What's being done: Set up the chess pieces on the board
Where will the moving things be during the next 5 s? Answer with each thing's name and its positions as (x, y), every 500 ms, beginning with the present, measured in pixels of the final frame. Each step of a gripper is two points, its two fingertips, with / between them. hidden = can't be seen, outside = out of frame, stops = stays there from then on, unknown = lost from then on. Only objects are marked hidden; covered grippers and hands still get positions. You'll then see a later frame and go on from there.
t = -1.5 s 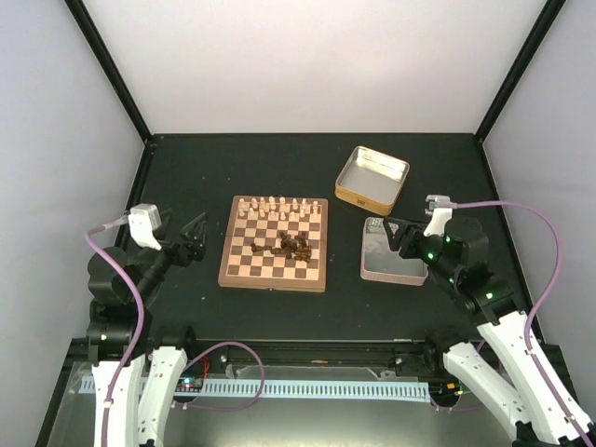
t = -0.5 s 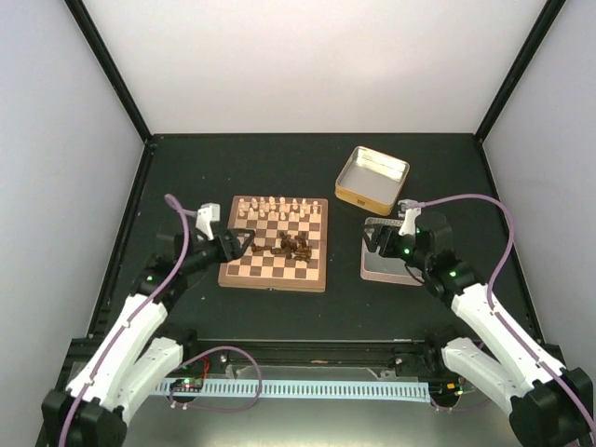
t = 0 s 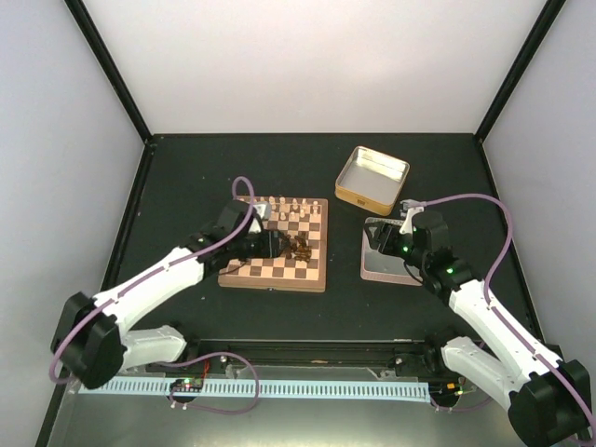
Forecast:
dark chess piece: (291, 254) hidden hidden hidden hidden hidden (257, 270) hidden hidden hidden hidden
robot's left gripper: (273, 243)/(288, 242) (281, 247)/(296, 247) (284, 252)/(292, 253) (282, 250)/(287, 251) (244, 266)/(250, 266) (235, 269)/(240, 268) (256, 270)/(261, 270) (268, 272)/(273, 272) (273, 267)/(278, 268) (272, 268)/(280, 269) (270, 263)/(284, 266)

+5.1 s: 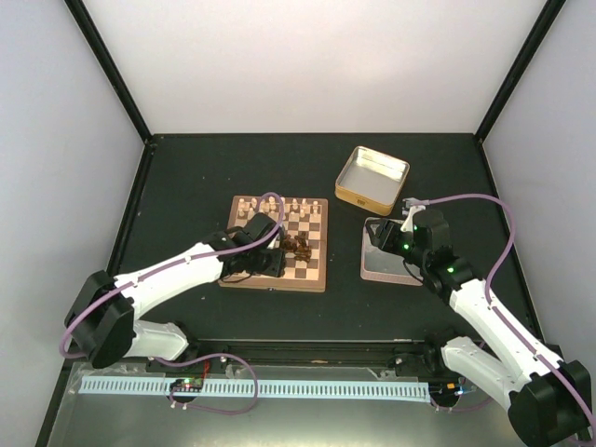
robot's left gripper: (270, 262)/(285, 265) (251, 250)/(268, 250) (219, 249)/(238, 244) (216, 251)/(235, 245) (215, 251)/(234, 245) (219, 253)/(239, 248) (227, 257)/(246, 253) (220, 255)/(240, 251) (218, 255)/(238, 250) (218, 256)/(237, 251) (226, 257)/(244, 253)
robot's right gripper: (366, 224)/(383, 229) (328, 252)/(346, 253) (276, 271)/(298, 267) (263, 274)/(285, 271) (262, 275)/(281, 273) (277, 245)/(299, 243) (283, 249)/(303, 247) (266, 278)/(283, 274) (265, 276)/(275, 273) (260, 275)/(273, 271) (273, 252)/(291, 248)

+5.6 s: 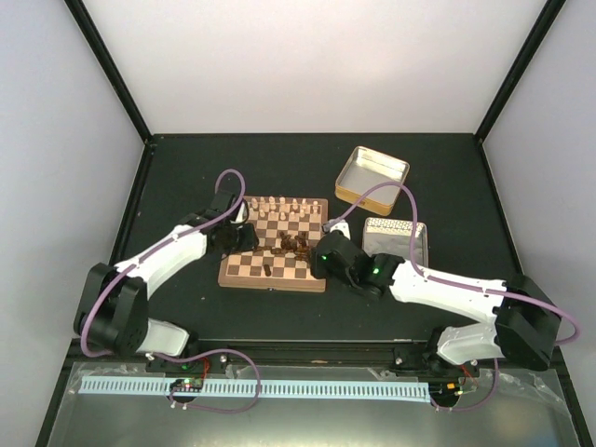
dark chess rook: (259, 248) (260, 247) (263, 244) (264, 244) (266, 248) (267, 252) (256, 256) (248, 259) hidden hidden (233, 270)
robot's left gripper: (245, 244)/(258, 242) (249, 247)/(256, 246) (251, 245)/(255, 244) (255, 243)/(259, 242) (262, 249)/(266, 249) (263, 251)/(267, 251) (259, 250)/(263, 250) (228, 264)/(232, 264) (227, 271)/(231, 270) (230, 269)/(234, 268) (223, 269)/(238, 266)
robot's right gripper: (309, 254)/(326, 253) (310, 252)/(327, 251) (309, 253)/(326, 252) (287, 252)/(303, 253) (274, 251)/(287, 256) (272, 246)/(277, 248) (278, 250)/(280, 251) (305, 249)/(308, 249) (307, 246)/(310, 246) (300, 244)/(303, 244) (300, 247)/(303, 247)

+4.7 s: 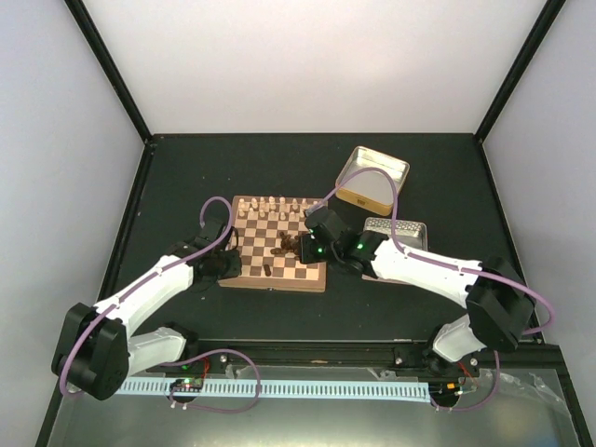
robot's left gripper: (229, 268)/(235, 267) (219, 255)/(237, 251) (203, 240)/(224, 235) stops
robot's right gripper: (298, 246)/(301, 246) (304, 254)/(307, 254) (313, 271)/(316, 270) (308, 271)/(316, 269) (305, 269)/(318, 265) (311, 273)/(317, 272) (311, 270)/(316, 269) (307, 261)/(321, 259) (326, 258)/(342, 259) (307, 272)/(319, 271) (297, 271)/(302, 270)

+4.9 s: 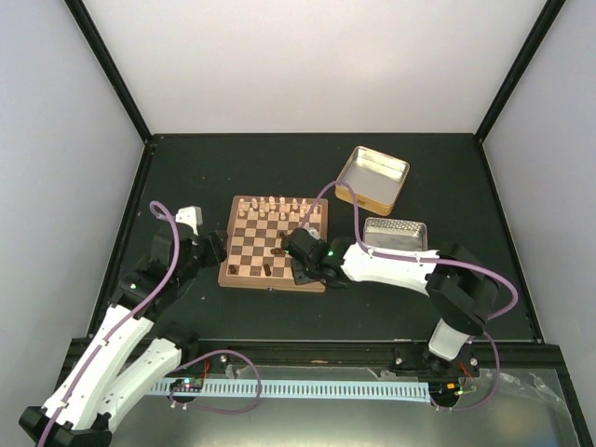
robot's left gripper: (204, 238)/(226, 234) (204, 239)/(226, 235) (205, 239)/(227, 235) (206, 237)/(230, 235) (203, 236)/(233, 234) (212, 232)/(240, 231) (216, 232)/(244, 232) (224, 231)/(251, 233) (237, 233)/(264, 234) (267, 245)/(283, 241) (285, 251)/(291, 248)
robot's right gripper: (301, 270)/(306, 269) (288, 273)/(293, 271) (282, 265)/(298, 261) (333, 249)/(349, 249) (322, 259)/(335, 257) (302, 265)/(312, 261) (297, 256)/(309, 251) (304, 257)/(310, 255) (311, 263)/(317, 261) (305, 254)/(310, 252) (291, 253)/(295, 250)

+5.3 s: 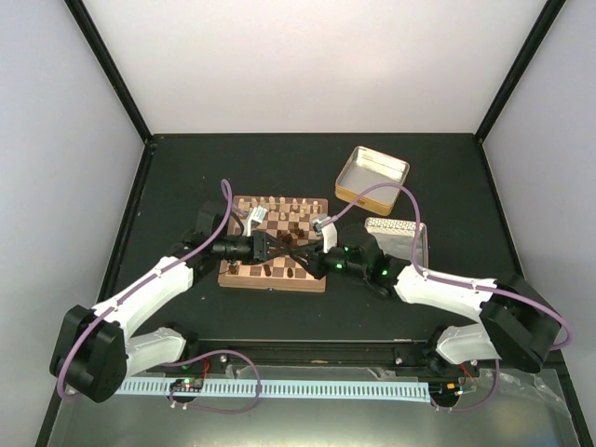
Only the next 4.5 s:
dark chess bishop: (289, 250) (273, 248) (250, 250) hidden hidden hidden hidden hidden (253, 270) (253, 270)
robot's left gripper: (287, 251)/(289, 250) (272, 243)/(275, 243) (240, 251)/(244, 250) (245, 259)/(249, 259) (250, 266)/(254, 266) (250, 272)/(254, 272) (250, 272)/(255, 273) (249, 271)/(257, 271) (242, 253)/(257, 253) (225, 228)/(244, 228)
robot's right gripper: (290, 254)/(294, 251) (299, 251)/(314, 245) (325, 247)/(346, 247) (323, 246)/(344, 246) (322, 247)/(343, 247) (322, 249)/(342, 249) (321, 250)/(341, 250) (321, 250)/(341, 250) (311, 246)/(331, 245) (293, 246)/(306, 242)

